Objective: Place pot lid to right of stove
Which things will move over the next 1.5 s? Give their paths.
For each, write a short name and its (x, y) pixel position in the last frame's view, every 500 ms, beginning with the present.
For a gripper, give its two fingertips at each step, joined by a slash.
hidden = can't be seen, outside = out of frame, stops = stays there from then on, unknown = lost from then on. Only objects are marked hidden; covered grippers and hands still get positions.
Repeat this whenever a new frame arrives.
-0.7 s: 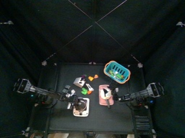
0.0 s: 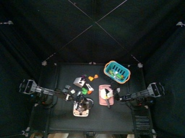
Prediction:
round transparent pot lid: (87, 103) (94, 111) (95, 113) (95, 113)
left gripper: (88, 102)/(86, 105) (94, 110)/(92, 112) (95, 113)/(94, 115) (96, 112)/(94, 114)

